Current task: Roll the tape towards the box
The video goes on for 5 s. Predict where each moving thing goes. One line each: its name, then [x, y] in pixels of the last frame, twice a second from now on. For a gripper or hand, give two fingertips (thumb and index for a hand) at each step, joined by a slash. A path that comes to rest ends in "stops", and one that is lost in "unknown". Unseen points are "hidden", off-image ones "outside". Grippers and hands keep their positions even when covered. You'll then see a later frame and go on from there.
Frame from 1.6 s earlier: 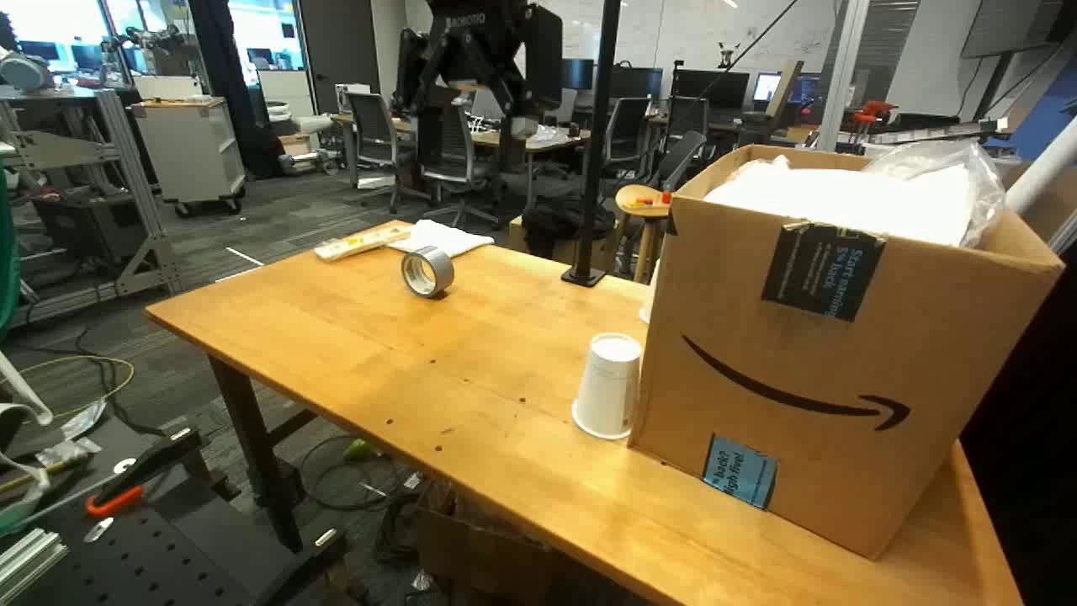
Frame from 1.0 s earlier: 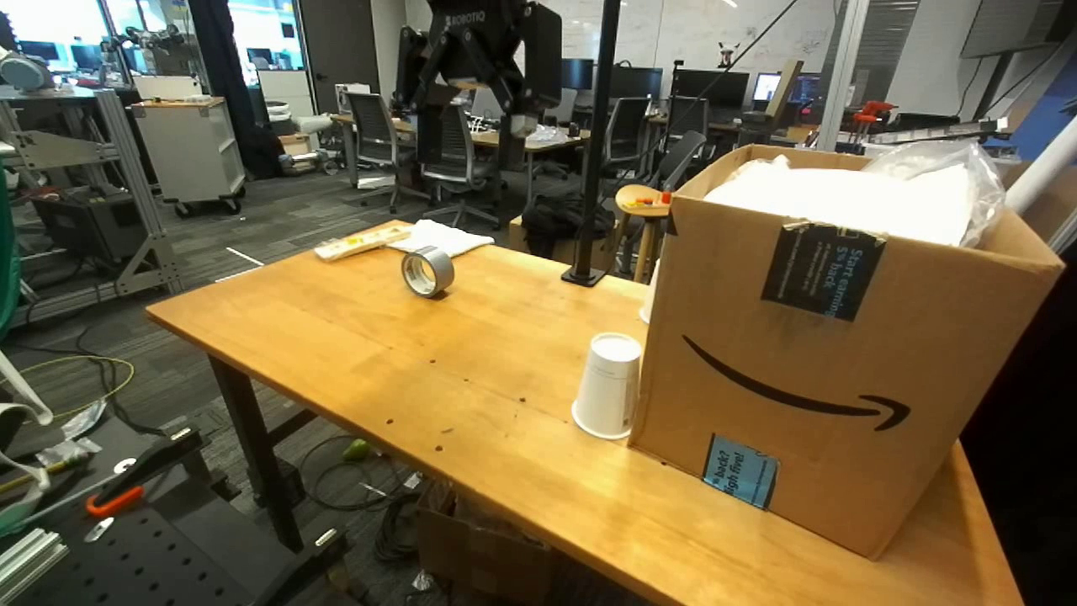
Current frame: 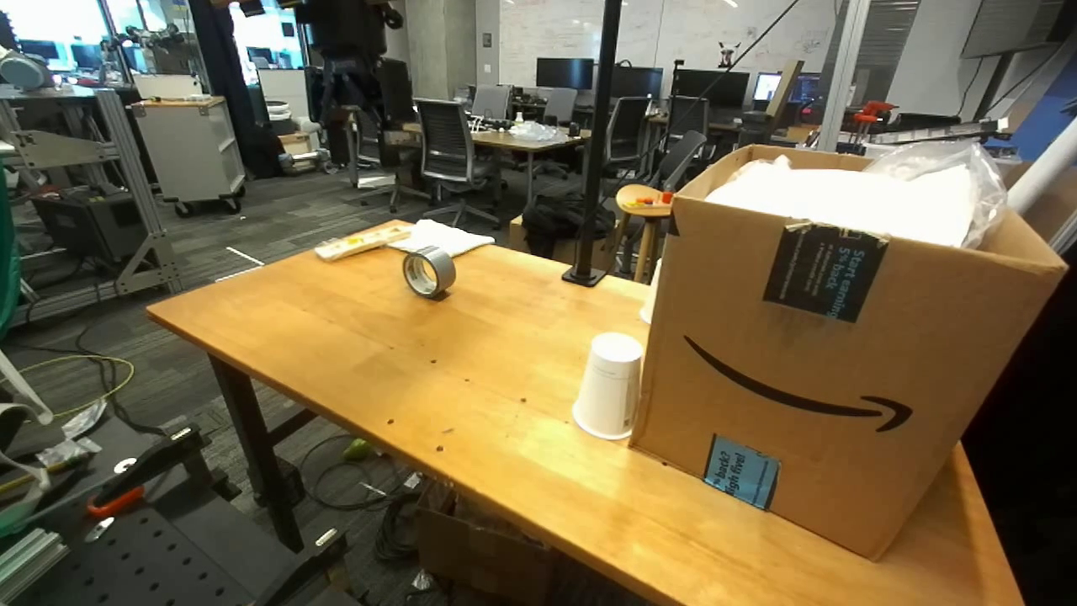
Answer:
silver duct tape roll: [427, 271] [427, 271] [427, 271] [427, 271] [427, 271] [428, 271] [430, 272] [434, 274] [442, 276] [445, 277] [452, 280]
human hand: outside outside [56, 209]/[54, 236] [59, 224]/[54, 250] [62, 251]/[53, 273] [62, 269]/[52, 290] [62, 280]/[52, 302] [60, 286]/[50, 308] [52, 285]/[40, 308] [42, 290]/[29, 313] outside
gripper: [388, 168]/[342, 163] [385, 163]/[342, 163] [414, 163]/[378, 164] [410, 184]/[376, 182] [402, 210]/[370, 204] [402, 237]/[372, 228] [404, 254]/[374, 244] [420, 258]/[390, 249] [432, 259]/[402, 249] stops

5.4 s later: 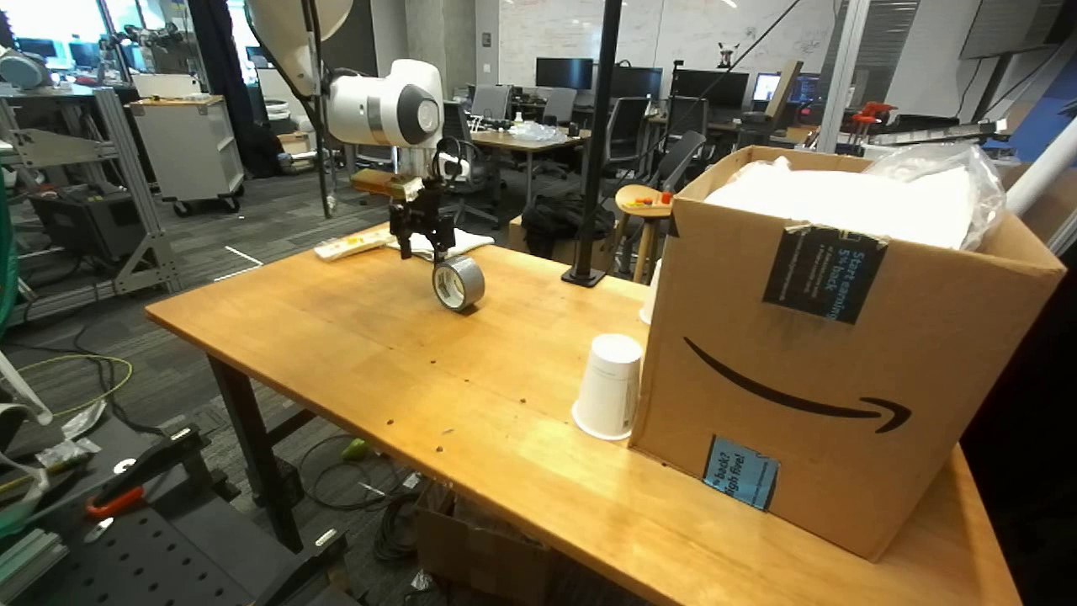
silver duct tape roll: [458, 283] [479, 293] [503, 303] [519, 308] [547, 317] [575, 327] [596, 333] [597, 333] [601, 335] [612, 339] [626, 345]
gripper: [438, 268]/[408, 258] [441, 273]/[409, 263] [454, 288]/[421, 278] [485, 303]/[451, 291] [495, 305]/[459, 293] [503, 307]/[467, 295] [523, 314]/[486, 301] [541, 321]/[503, 306] [560, 319]/[520, 305] [588, 333]/[546, 317] [599, 338]/[556, 321]

